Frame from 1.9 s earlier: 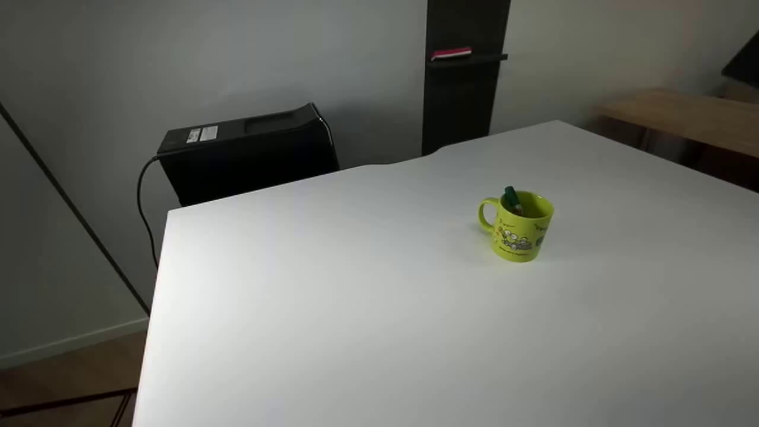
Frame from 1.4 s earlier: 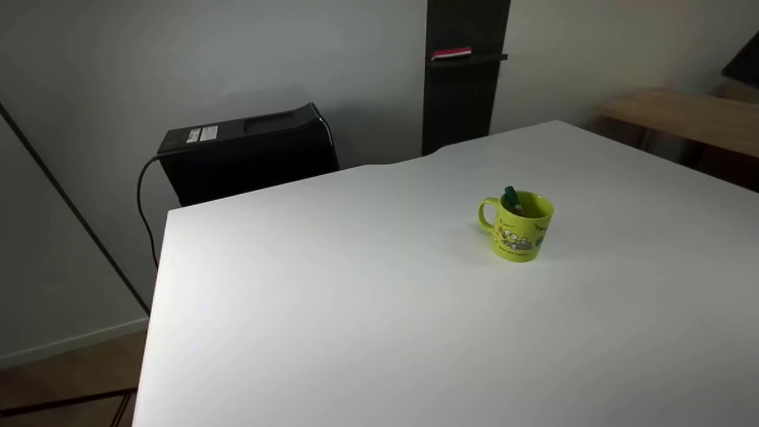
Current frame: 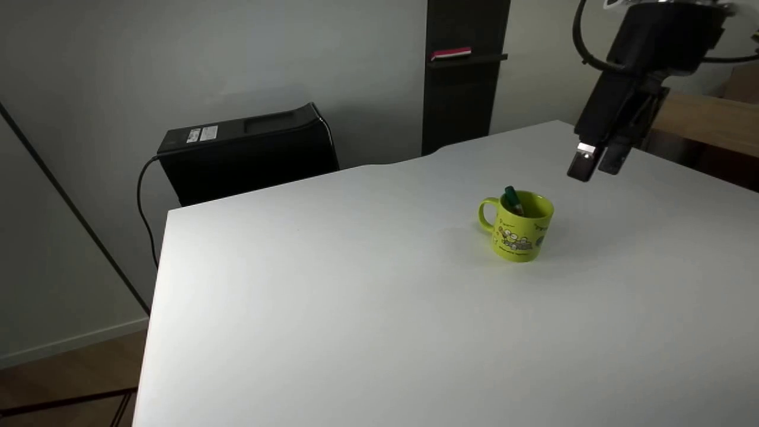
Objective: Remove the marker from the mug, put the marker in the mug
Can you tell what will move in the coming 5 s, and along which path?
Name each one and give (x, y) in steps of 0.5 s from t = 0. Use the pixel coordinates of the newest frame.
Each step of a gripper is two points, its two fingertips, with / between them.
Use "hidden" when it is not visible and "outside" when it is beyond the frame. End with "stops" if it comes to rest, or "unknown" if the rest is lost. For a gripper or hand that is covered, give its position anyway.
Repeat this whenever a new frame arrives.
green marker: (518, 217) (518, 217) (518, 217) (518, 217) (518, 217) (518, 217) (518, 217) (518, 217) (513, 201) (503, 155) (487, 115)
gripper: (606, 171)/(578, 178) (524, 176)/(497, 184) (512, 178)/(485, 188) (523, 174)/(495, 183) (528, 178)/(498, 187) (533, 180)/(503, 190) (530, 189)/(510, 196) (521, 194)/(516, 196) (514, 190)/(509, 192) (505, 129)/(499, 131) (491, 86)/(485, 86)

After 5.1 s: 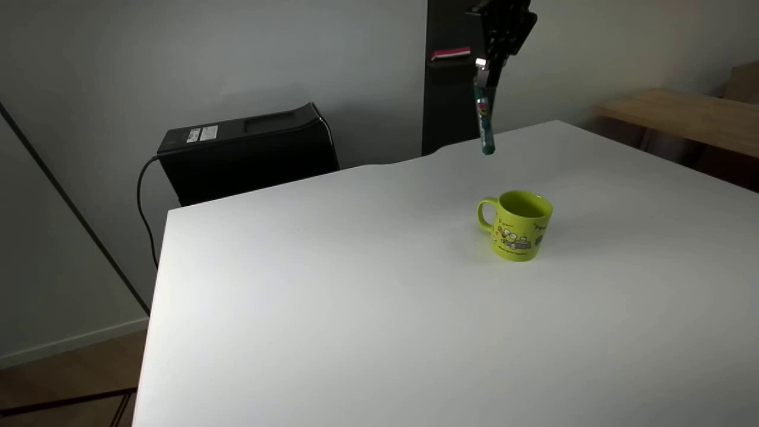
green marker: (484, 114) (459, 165) (465, 224) (475, 266) (466, 277) (471, 277) (476, 275) (468, 278) (464, 279) (469, 277) (475, 275)
gripper: (487, 87)/(481, 88) (461, 133)/(455, 133) (466, 193)/(460, 195) (476, 240)/(470, 242) (483, 242)/(465, 250) (476, 204)/(439, 216) (500, 192)/(455, 207) (528, 214)/(480, 230) (525, 228)/(477, 245) (508, 242)/(462, 259) (500, 259)/(455, 276)

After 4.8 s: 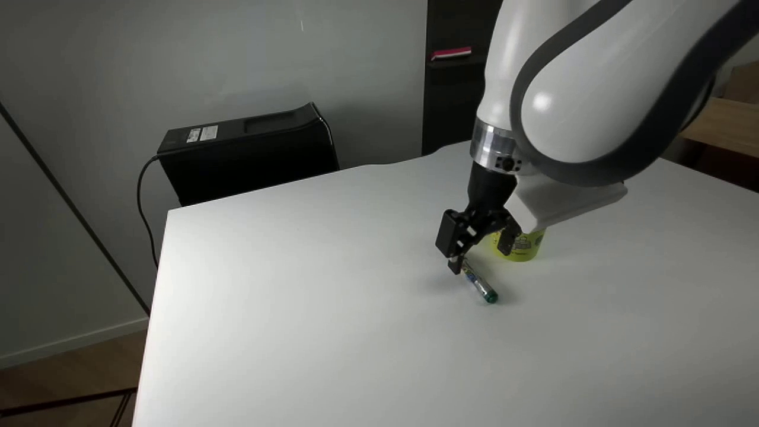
green marker: (474, 275) (476, 275) (477, 275) (481, 257) (495, 234) (539, 203) (583, 173) (620, 170) (593, 195) (561, 204) (536, 205)
gripper: (501, 252)/(455, 270) (504, 269)/(460, 286) (504, 281)/(472, 293) (495, 279)/(484, 283) (493, 237)/(482, 239) (513, 171)/(500, 173) (582, 157)/(566, 157) (634, 179)/(615, 177) (607, 208)/(590, 205) (568, 214)/(553, 211) (542, 211)/(528, 207)

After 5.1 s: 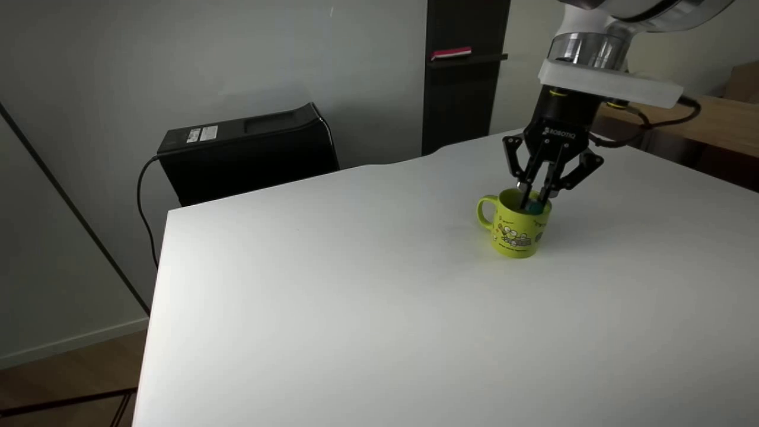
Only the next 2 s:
green marker: (530, 205) (523, 211) (523, 222) stops
gripper: (536, 213)/(523, 209) (527, 217)/(514, 213) (540, 208)/(500, 197) (549, 150)/(489, 142) (551, 134)/(487, 131)

